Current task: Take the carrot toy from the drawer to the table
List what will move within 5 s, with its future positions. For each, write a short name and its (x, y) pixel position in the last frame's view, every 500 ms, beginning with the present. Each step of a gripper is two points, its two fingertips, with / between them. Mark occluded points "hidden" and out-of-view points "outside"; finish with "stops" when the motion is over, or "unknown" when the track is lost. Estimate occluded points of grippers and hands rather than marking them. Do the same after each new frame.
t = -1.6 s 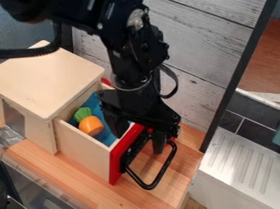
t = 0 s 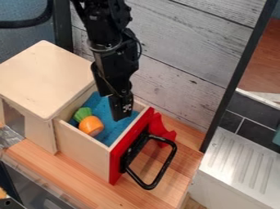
orange carrot toy with green top: (88, 122) (88, 122) (88, 122) (88, 122) (87, 123) (86, 123) (92, 128) (98, 133) stops
black robot gripper: (104, 96)/(121, 119) (95, 101)/(111, 126) (88, 107)/(103, 132) (87, 113)/(101, 137) (88, 119)/(100, 137) (89, 122)/(96, 132) (99, 114)/(105, 120) (104, 108)/(113, 115) (96, 108)/(109, 123) (90, 110)/(105, 131) (91, 117)/(105, 137)

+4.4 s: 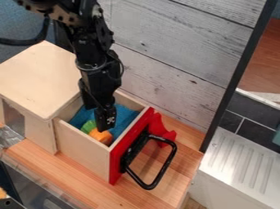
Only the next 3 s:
orange carrot toy with green top: (98, 133) (98, 133) (98, 134) (99, 131) (110, 113) (129, 82) (134, 77)
black robot gripper: (90, 108)/(105, 130) (91, 115)/(105, 136) (91, 122)/(105, 141) (92, 119)/(106, 137) (100, 99)/(116, 116) (117, 70)/(135, 84) (122, 67)/(140, 79)

